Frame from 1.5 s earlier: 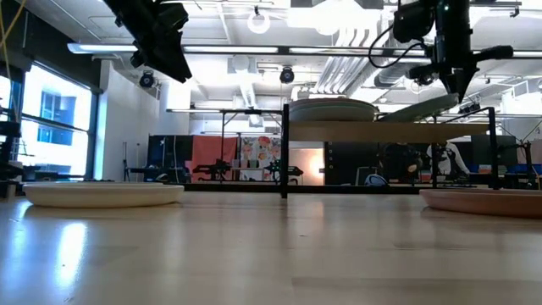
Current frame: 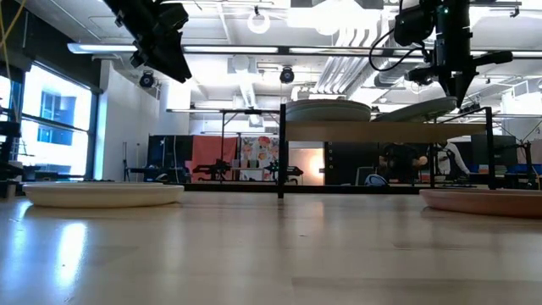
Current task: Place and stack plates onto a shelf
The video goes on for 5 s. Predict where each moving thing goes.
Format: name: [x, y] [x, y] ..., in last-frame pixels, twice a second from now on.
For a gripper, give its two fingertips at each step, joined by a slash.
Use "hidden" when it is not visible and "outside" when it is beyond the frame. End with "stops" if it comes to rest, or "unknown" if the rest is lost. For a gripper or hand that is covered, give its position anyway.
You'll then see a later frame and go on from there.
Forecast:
robot's left gripper: [186, 81]/[190, 78] [186, 81]/[190, 78] [186, 81]/[190, 78] [186, 81]/[190, 78] [186, 81]/[190, 78] [186, 81]/[190, 78] [186, 81]/[190, 78] [190, 78]/[195, 74] [181, 97]/[187, 94] [166, 144]/[173, 144] [147, 173]/[155, 175]
robot's right gripper: [455, 108]/[455, 108] [452, 109]/[452, 109] [454, 109]/[454, 109] [450, 111]/[453, 111] [434, 106]/[443, 106] [408, 89]/[415, 92] [398, 80]/[405, 84] [390, 68]/[398, 73] [379, 60]/[389, 66] [367, 70]/[377, 76] [365, 63]/[374, 71]

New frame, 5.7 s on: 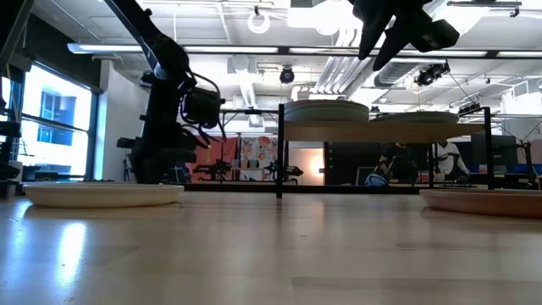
beige plate: [120, 190] [123, 185] [142, 147] [162, 109] [202, 76] [228, 59] [237, 56] [243, 54] [247, 54] [252, 54] [257, 53]
robot's left gripper: [141, 194]/[146, 197] [141, 191]/[141, 191] [136, 143]/[136, 143] [129, 102]/[129, 102] [159, 82]/[159, 82] [178, 74]/[177, 74] [188, 75]/[188, 75] [189, 78]/[189, 78] [201, 71]/[201, 71] [208, 65]/[207, 67] [210, 65]/[204, 69]
robot's right gripper: [365, 63]/[374, 71] [364, 62]/[374, 70] [335, 52]/[345, 60] [305, 48]/[313, 57] [293, 52]/[300, 60] [289, 53]/[296, 62] [288, 52]/[295, 60] [284, 47]/[290, 55] [285, 48]/[289, 54] [293, 58]/[293, 59] [293, 59]/[293, 59]

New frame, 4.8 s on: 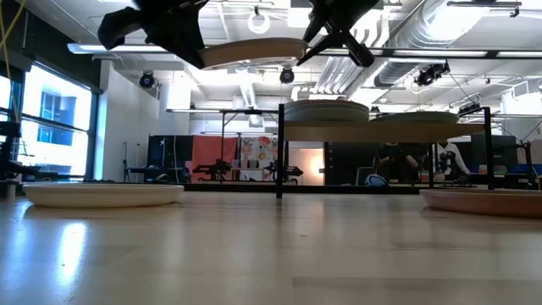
beige plate: [252, 53] [263, 52] [284, 52] [328, 48] [380, 47] [408, 58] [411, 79] [409, 102] [412, 108] stops
robot's left gripper: [208, 66]/[206, 68] [212, 59]/[204, 66] [221, 41]/[218, 47] [221, 44]/[220, 50] [220, 60]/[222, 64] [218, 69]/[221, 74] [214, 75]/[217, 80] [214, 79]/[217, 84] stops
robot's right gripper: [293, 59]/[294, 59] [299, 60]/[299, 60] [323, 66]/[323, 66] [361, 54]/[361, 54] [413, 45]/[413, 45] [442, 51]/[442, 51] [444, 75]/[444, 75] [444, 111]/[444, 111] [449, 107]/[449, 107] [447, 113]/[448, 113] [440, 107]/[450, 112]

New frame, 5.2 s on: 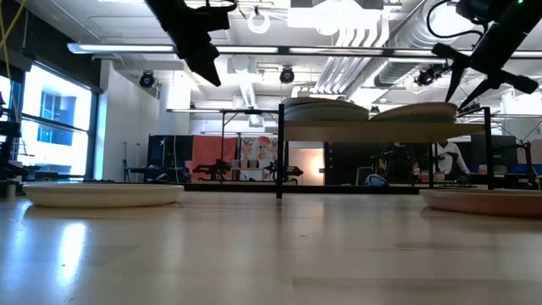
robot's left gripper: [217, 80]/[219, 84] [218, 79]/[221, 83] [224, 75]/[227, 78] [227, 71]/[231, 74] [227, 71]/[231, 74] [228, 72]/[232, 74] [225, 75]/[229, 77] [207, 96]/[213, 96] stops
robot's right gripper: [446, 104]/[455, 109] [433, 87]/[441, 94] [439, 95]/[448, 101] [443, 105]/[452, 110] [446, 109]/[456, 114] [429, 95]/[437, 101] [429, 88]/[437, 95] [451, 80]/[461, 89] [464, 91]/[480, 98] [497, 130]/[519, 133] outside

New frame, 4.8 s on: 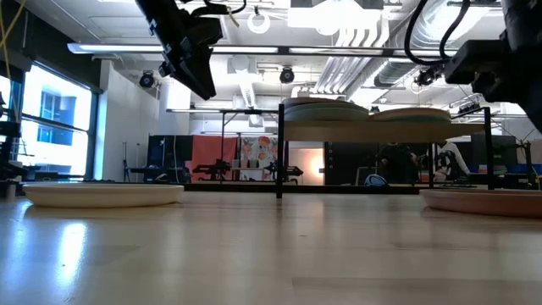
terracotta plate: [503, 202] [503, 202] [503, 202] [503, 202] [510, 202] [514, 190] [490, 162] [455, 124] [415, 68] [406, 61] [409, 73]
robot's right gripper: outside outside outside outside outside outside [464, 125]/[464, 126] [424, 92]/[424, 92] [378, 24]/[378, 24] [377, 17]/[377, 17] [383, 57]/[383, 57]

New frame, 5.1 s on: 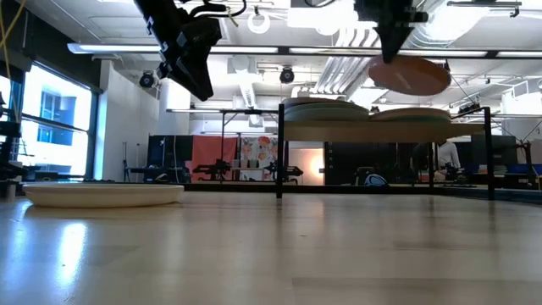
terracotta plate: [409, 75] [408, 86] [408, 97] [408, 102] [410, 104] [410, 109] stops
robot's left gripper: [206, 100]/[211, 97] [207, 100]/[212, 97] [208, 99]/[213, 96] [212, 98]/[218, 94] [212, 98]/[218, 94] [212, 98]/[218, 95] [192, 107]/[198, 103] [194, 106]/[200, 103] [194, 106]/[200, 103] [194, 106]/[200, 103] [185, 109]/[192, 104]
robot's right gripper: [387, 62]/[387, 62] [383, 77]/[383, 77] [383, 91]/[383, 91] [387, 96]/[387, 96] [387, 97]/[389, 97] [386, 96]/[389, 96] [388, 96]/[391, 96] [393, 110]/[396, 109] [391, 121]/[394, 120] [394, 122]/[396, 122] [387, 103]/[390, 103]

